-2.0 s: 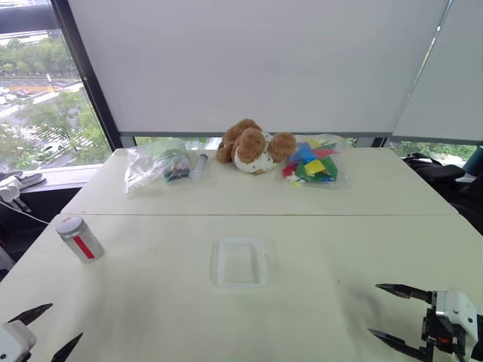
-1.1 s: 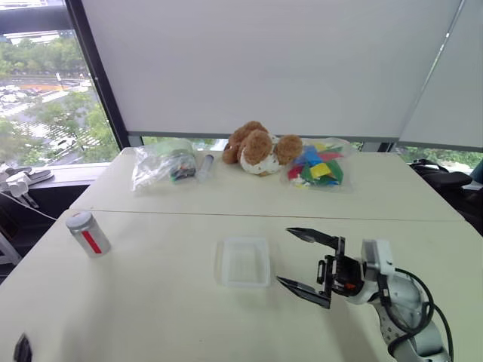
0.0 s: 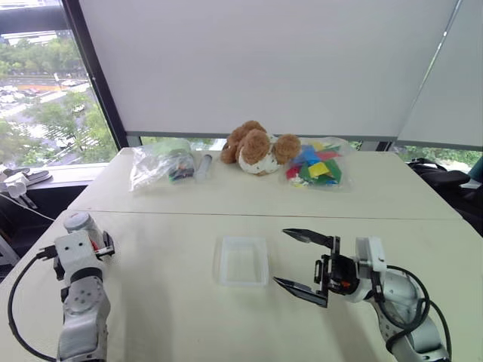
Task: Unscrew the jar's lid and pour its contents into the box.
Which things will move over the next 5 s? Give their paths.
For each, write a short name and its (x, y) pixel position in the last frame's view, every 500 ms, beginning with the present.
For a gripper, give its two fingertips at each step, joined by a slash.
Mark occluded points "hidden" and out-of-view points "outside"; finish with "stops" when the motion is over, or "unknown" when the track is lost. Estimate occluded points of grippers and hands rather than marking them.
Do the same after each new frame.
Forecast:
silver jar with red stripe: (88, 235) (88, 235) (107, 221) (170, 218) (224, 251) (234, 258) (244, 265) (244, 259) (239, 244) (241, 247) (239, 250)
gray lid with red mark: (78, 221) (78, 221) (96, 205) (161, 199) (223, 229) (234, 236) (245, 244) (244, 238) (238, 224) (241, 226) (238, 230)
left gripper: (66, 234)/(105, 231) (69, 224)/(105, 222) (100, 213)/(122, 215) (171, 210)/(185, 222) (231, 239)/(238, 261) (242, 244)/(247, 270) (253, 248)/(257, 279) (251, 243)/(258, 272) (244, 230)/(254, 253) (248, 233)/(257, 256) (246, 236)/(253, 259)
right gripper: (281, 230)/(272, 278) (281, 233)/(272, 281) (282, 224)/(273, 269) (261, 206)/(253, 246) (229, 202)/(224, 239) (227, 217)/(230, 251) (226, 231)/(236, 262) (227, 222)/(237, 259) (227, 201)/(228, 241) (220, 203)/(215, 239) (233, 204)/(234, 240)

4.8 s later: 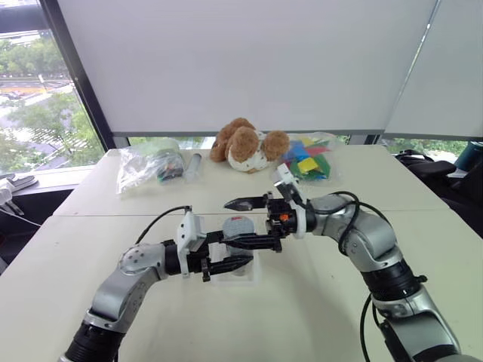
silver jar with red stripe: (239, 249) (239, 251) (239, 252) (239, 252) (239, 252) (239, 252) (239, 252) (225, 241) (212, 229) (204, 221) (205, 213)
gray lid with red mark: (239, 228) (238, 231) (238, 232) (238, 232) (238, 232) (238, 232) (238, 232) (283, 237) (328, 242) (343, 252) (349, 254)
left gripper: (246, 235)/(254, 258) (246, 238)/(252, 261) (246, 238)/(253, 261) (246, 237)/(252, 260) (246, 237)/(252, 260) (246, 238)/(252, 261) (246, 238)/(252, 262) (232, 229)/(239, 249) (218, 219)/(226, 237) (209, 210)/(217, 228) (210, 208)/(214, 212)
right gripper: (223, 206)/(221, 241) (249, 202)/(253, 237) (225, 207)/(224, 243) (219, 208)/(216, 243) (229, 207)/(230, 243) (234, 208)/(240, 247) (224, 213)/(226, 248) (273, 222)/(270, 247) (321, 231)/(314, 247) (344, 234)/(332, 255) (345, 233)/(334, 264)

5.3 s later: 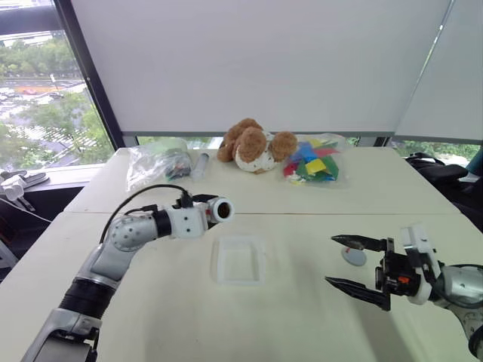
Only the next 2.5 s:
silver jar with red stripe: (214, 210) (226, 208) (219, 207) (187, 209) (105, 235) (85, 244)
brown almonds: hidden (236, 259) (238, 263) (239, 268) stops
left gripper: (220, 214)/(219, 197) (231, 209)/(237, 202) (226, 209)/(228, 201) (190, 212)/(193, 198) (95, 229)/(118, 230) (72, 239)/(105, 238)
right gripper: (331, 238)/(325, 278) (321, 235)/(315, 275) (311, 230)/(305, 268) (301, 224)/(294, 261) (286, 215)/(279, 256) (283, 220)/(278, 261)

